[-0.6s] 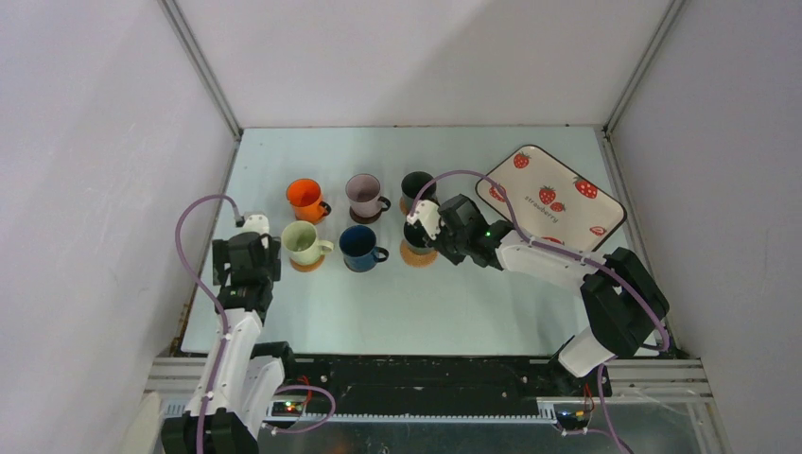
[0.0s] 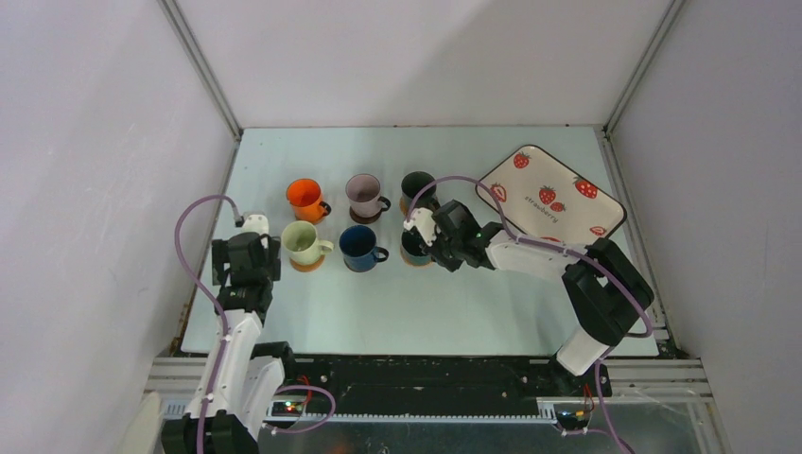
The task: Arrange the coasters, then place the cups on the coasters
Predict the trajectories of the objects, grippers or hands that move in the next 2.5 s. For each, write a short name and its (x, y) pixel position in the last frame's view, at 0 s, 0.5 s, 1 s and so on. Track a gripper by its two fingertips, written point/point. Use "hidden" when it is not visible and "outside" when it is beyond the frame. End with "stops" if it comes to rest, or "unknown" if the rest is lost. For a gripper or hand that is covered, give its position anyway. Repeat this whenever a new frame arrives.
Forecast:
right gripper: (426, 252)/(434, 245) (427, 250)/(435, 242) (425, 252)/(439, 234) (425, 249)/(441, 226) (477, 237)/(483, 209) (528, 225)/(524, 192)

